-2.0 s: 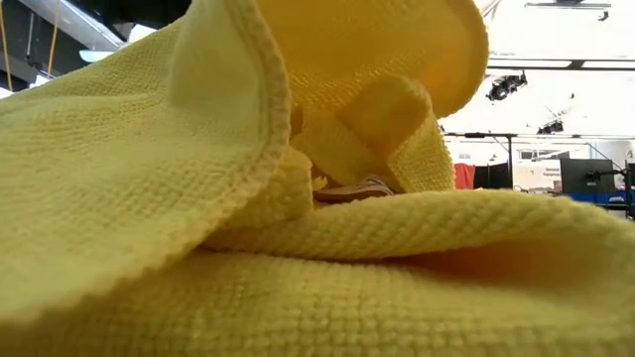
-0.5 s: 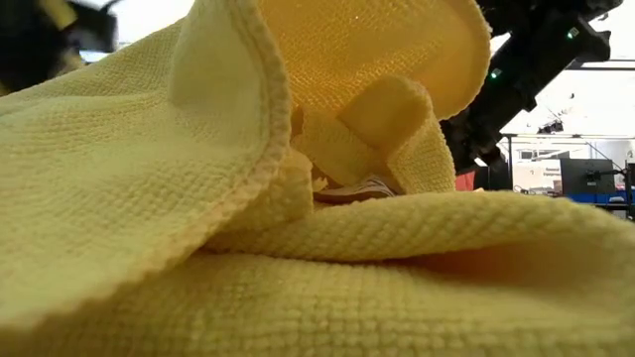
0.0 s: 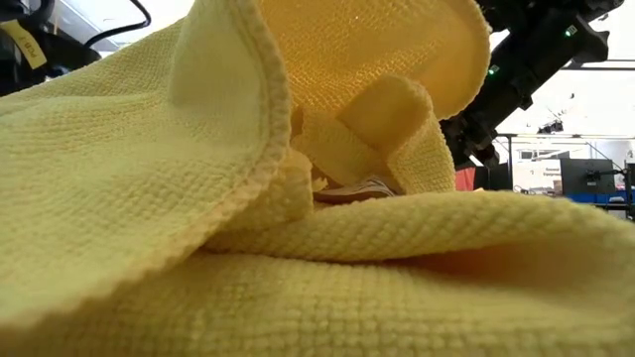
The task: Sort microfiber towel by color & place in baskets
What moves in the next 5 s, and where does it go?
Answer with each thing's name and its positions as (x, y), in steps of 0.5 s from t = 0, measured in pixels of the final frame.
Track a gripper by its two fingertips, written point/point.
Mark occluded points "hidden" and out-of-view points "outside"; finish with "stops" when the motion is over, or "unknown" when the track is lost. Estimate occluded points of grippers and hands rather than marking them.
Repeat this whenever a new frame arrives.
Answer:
robot's left gripper: (5, 148)/outside (6, 91)/outside (24, 136)/(17, 131) outside (48, 78)/(42, 67) (60, 144)/(49, 135) (56, 187)/(50, 182) (70, 134)/(62, 127) (121, 101)/(114, 97) (131, 91)/(126, 84) (138, 86)/(133, 79)
robot's right gripper: (392, 177)/(402, 183) (392, 177)/(402, 183) (392, 178)/(402, 183) (392, 177)/(402, 183) (392, 177)/(402, 183) (392, 177)/(402, 183) (392, 177)/(402, 183) (392, 177)/(402, 183) (396, 190)/(408, 195) (418, 180)/(427, 181) (452, 162)/(469, 159)

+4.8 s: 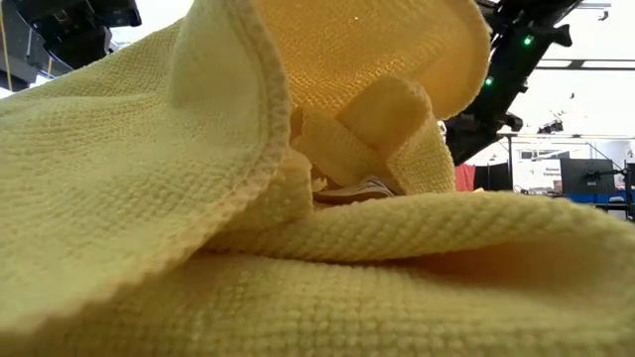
yellow microfiber towel: hidden hidden hidden (501, 188) hidden hidden hidden hidden hidden (193, 74) (97, 83)
robot's left gripper: (132, 90)/(128, 83) (138, 85)/(134, 78) (138, 86)/(134, 78) (153, 77)/(152, 69) (181, 76)/(179, 69) (252, 46)/(257, 33) (279, 48)/(283, 32) (291, 45)/(294, 32) (274, 27)/(275, 26) (236, 1)/(236, 0) (138, 19)/(138, 19)
robot's right gripper: (444, 163)/(455, 163) (466, 186)/(487, 183) (491, 216)/(504, 213) (500, 155)/(500, 155) (473, 83)/(473, 83) (378, 52)/(378, 52) (284, 40)/(284, 40) (275, 23)/(275, 23) (329, 89)/(336, 93) (358, 155)/(365, 157) (358, 155)/(366, 157)

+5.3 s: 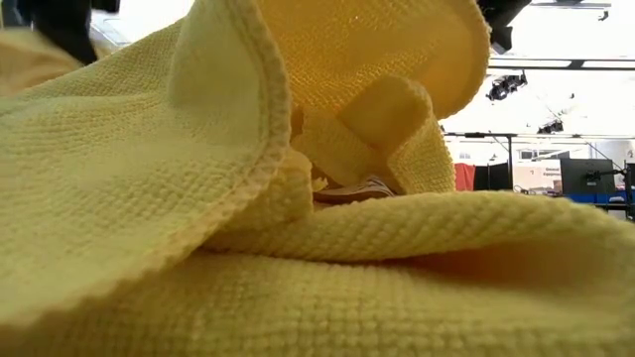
yellow microfiber towel: (25, 89) hidden hidden hidden hidden (20, 134) hidden hidden hidden hidden hidden
robot's left gripper: (95, 65)/(95, 64) (72, 158)/(72, 158) (72, 161)/(72, 160) (79, 159)/(79, 158) (76, 158)/(76, 157) (84, 144)/(82, 133) (90, 101)/(89, 89) (88, 111)/(87, 106) (88, 104)/(90, 98) (95, 102)/(99, 94) (81, 104)/(85, 87)
robot's right gripper: (358, 154)/(366, 156) (305, 117)/(310, 123) (314, 191)/(314, 191) (361, 180)/(361, 180) (369, 178)/(369, 178) (370, 153)/(370, 153) (385, 175)/(385, 175) (404, 158)/(404, 158) (424, 164)/(424, 164) (427, 159)/(427, 159) (428, 159)/(428, 159)

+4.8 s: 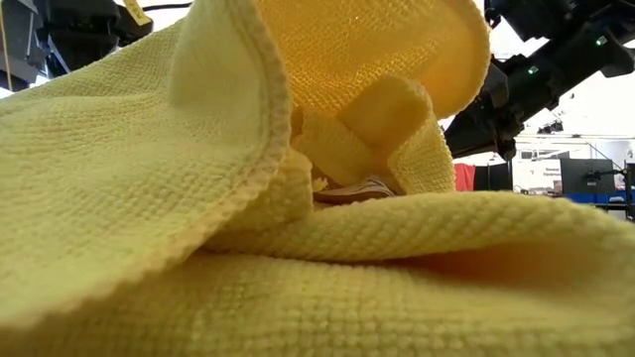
robot's left gripper: (94, 105)/(99, 93) (90, 86)/(99, 60) (82, 126)/(78, 109) (57, 177)/(65, 176) (82, 142)/(90, 136) (99, 91)/(108, 75) (79, 71)/(90, 52) outside outside outside outside

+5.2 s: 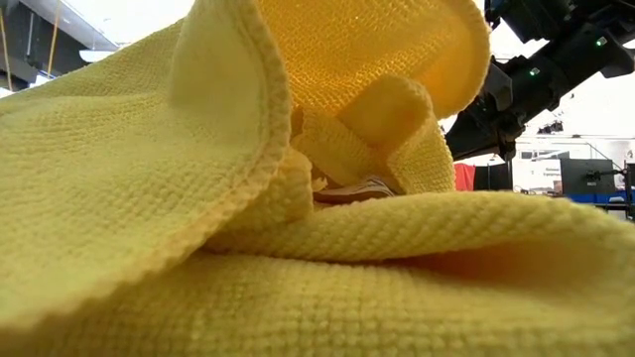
yellow microfiber towel: hidden (69, 28) (30, 99) hidden hidden (30, 127) hidden hidden hidden hidden hidden
robot's left gripper: outside outside (77, 64)/(77, 64) (45, 169)/(46, 169) (60, 139)/(75, 137) (58, 74)/(76, 74) (33, 158)/(51, 161) (44, 187)/(62, 190) (72, 109)/(88, 110) (23, 89)/(24, 89) outside

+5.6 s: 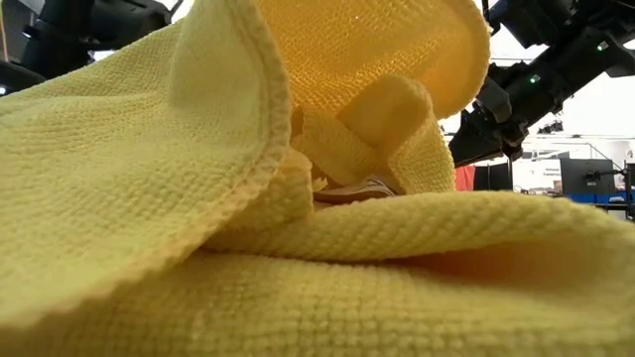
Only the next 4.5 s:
robot's left gripper: (17, 142)/(4, 142) (48, 152)/(36, 150) (54, 178)/(51, 177) (53, 193)/(63, 193) (65, 134)/(75, 131) (127, 134)/(140, 132) (88, 185)/(102, 187) (87, 183)/(94, 186) (120, 106)/(129, 103) (170, 43)/(175, 31)

